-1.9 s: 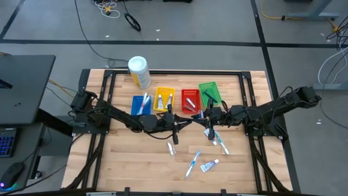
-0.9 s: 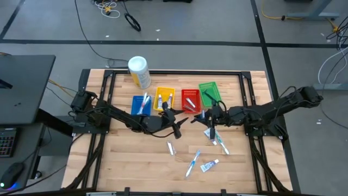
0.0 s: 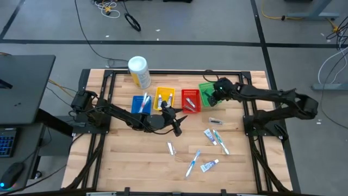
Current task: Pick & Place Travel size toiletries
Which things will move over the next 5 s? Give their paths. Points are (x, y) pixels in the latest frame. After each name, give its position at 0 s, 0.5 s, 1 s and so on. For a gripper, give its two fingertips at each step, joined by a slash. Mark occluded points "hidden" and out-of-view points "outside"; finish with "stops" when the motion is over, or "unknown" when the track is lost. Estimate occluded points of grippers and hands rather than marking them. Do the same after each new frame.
blue and white toothbrush: (193, 163) (193, 163) (193, 163) (193, 163) (193, 163) (193, 163) (192, 160) (189, 157) (185, 153) (181, 150) (179, 144)
robot's left gripper: (184, 109)/(187, 115) (184, 109)/(187, 115) (184, 122)/(186, 128) (175, 135)/(175, 142) (175, 136)/(175, 143) (176, 134)/(176, 141) (176, 133)/(176, 140) (181, 136)/(182, 142) (181, 140)/(182, 146) (180, 144)/(181, 151) (179, 143)/(180, 149)
robot's right gripper: (212, 95)/(213, 94) (210, 97)/(212, 95) (206, 102)/(208, 99) (197, 121)/(198, 117) (200, 145)/(199, 139) (198, 158)/(196, 151) (199, 157)/(196, 152) (196, 156)/(196, 154) (194, 154)/(193, 152) (189, 147)/(188, 145) (186, 144)/(186, 141)

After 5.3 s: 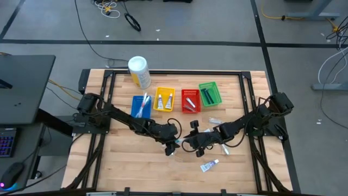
blue and white toothbrush: (178, 142) (177, 137) (172, 134) (152, 113) (144, 109) (142, 110) (142, 110) (141, 109) (141, 107) (139, 105) (138, 104)
robot's left gripper: (178, 142)/(180, 147) (180, 140)/(180, 141) (176, 138)/(176, 139) (152, 110)/(153, 111) (141, 102)/(142, 103) (146, 106)/(146, 106) (144, 108)/(148, 110) (143, 104)/(147, 107) (147, 102)/(148, 102) stops
robot's right gripper: (185, 140)/(184, 138) (184, 140)/(184, 136) (189, 138)/(190, 131) stops

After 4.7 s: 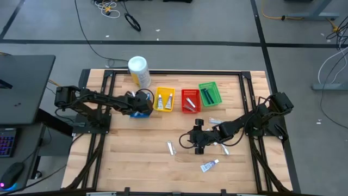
small toothpaste tube: (209, 166) (209, 166) (209, 166) (209, 166) (209, 166) (209, 166) (209, 166) (207, 166) (188, 147) (182, 125) (179, 123)
robot's left gripper: (143, 100)/(143, 101) (145, 102)/(147, 104) (142, 101)/(146, 104) (163, 127)/(164, 132) (167, 135)/(167, 140) (167, 133)/(168, 138) (167, 133)/(168, 138) (167, 133)/(168, 138) (170, 131)/(170, 136) (171, 123)/(173, 127) (172, 121)/(174, 124)
robot's right gripper: (188, 140)/(188, 133) (188, 140)/(188, 133) (190, 140)/(191, 133) (191, 141)/(191, 134) (209, 164)/(206, 157) (217, 166)/(215, 159) (216, 164)/(215, 159) (213, 164)/(212, 162) (194, 146)/(193, 143) (187, 124)/(187, 122) (185, 123)/(185, 121)

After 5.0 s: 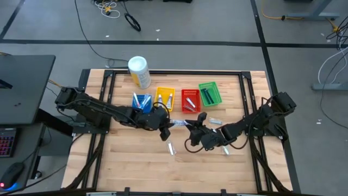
small toothpaste tube: (179, 123) (179, 124) (169, 107) (162, 98) (163, 100) stops
robot's left gripper: (172, 121)/(174, 124) (173, 123)/(173, 123) (171, 113)/(171, 113) (158, 99)/(159, 99) (160, 100)/(161, 101) (165, 99)/(168, 102) (170, 114)/(171, 118) (169, 132)/(169, 137) (171, 144)/(170, 150) (171, 140)/(167, 149) (173, 140)/(168, 148)
robot's right gripper: (185, 123)/(185, 121) (183, 124)/(183, 122) (188, 126)/(189, 120) (188, 126)/(189, 120) (187, 126)/(189, 120) (186, 129)/(187, 123) (191, 136)/(193, 130) (194, 146)/(196, 140) (190, 148)/(192, 141) stops

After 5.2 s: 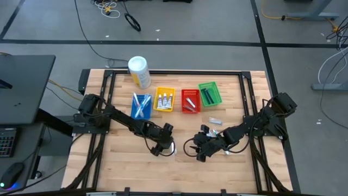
silver nail clipper: (173, 149) (173, 152) (176, 150) (179, 142) (181, 135) (182, 134) (185, 127) (189, 116) (190, 109) (190, 104) (190, 101)
robot's left gripper: (173, 140)/(168, 149) (171, 144)/(170, 147) (171, 145)/(171, 145) (174, 139)/(174, 139) (181, 129)/(181, 129) (182, 127)/(182, 127) (182, 126)/(182, 126) (180, 118)/(181, 123) (184, 116)/(185, 122) (185, 114)/(186, 119) (186, 117)/(187, 122)
robot's right gripper: (190, 146)/(191, 140) (190, 146)/(191, 140) (190, 146)/(191, 140) (189, 144)/(191, 138) (183, 135)/(185, 131) (181, 136)/(182, 133) (183, 133)/(183, 132) (188, 127)/(188, 126) (194, 102)/(195, 101) (193, 102)/(195, 99) (201, 115)/(203, 110)

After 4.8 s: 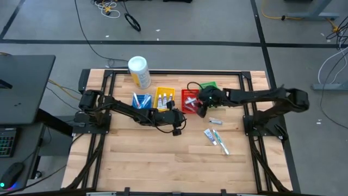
small toothpaste tube: (210, 137) (210, 137) (210, 137) (210, 137) (212, 137) (212, 138) (210, 138) (209, 139) (208, 139) (206, 140) (204, 140)
teal and white toothbrush: (221, 142) (221, 142) (221, 142) (221, 142) (222, 142) (222, 142) (222, 142) (223, 143) (223, 143) (222, 140) (213, 130)
robot's left gripper: (185, 114)/(186, 119) (187, 122)/(187, 127) (187, 125)/(188, 129) (187, 125)/(188, 130) (187, 125)/(188, 130) (187, 125)/(188, 129) (187, 125)/(188, 130) (187, 125)/(188, 130) (187, 125)/(188, 130) (188, 124)/(190, 129) (189, 122)/(190, 127)
robot's right gripper: (194, 104)/(197, 100) (206, 130)/(208, 125) (210, 139)/(213, 134) (211, 139)/(214, 134) (212, 142)/(214, 137) (226, 143)/(229, 139) (225, 145)/(229, 141) (220, 149)/(223, 145) (223, 149)/(226, 145) (220, 143)/(221, 142) (213, 128)/(214, 127)

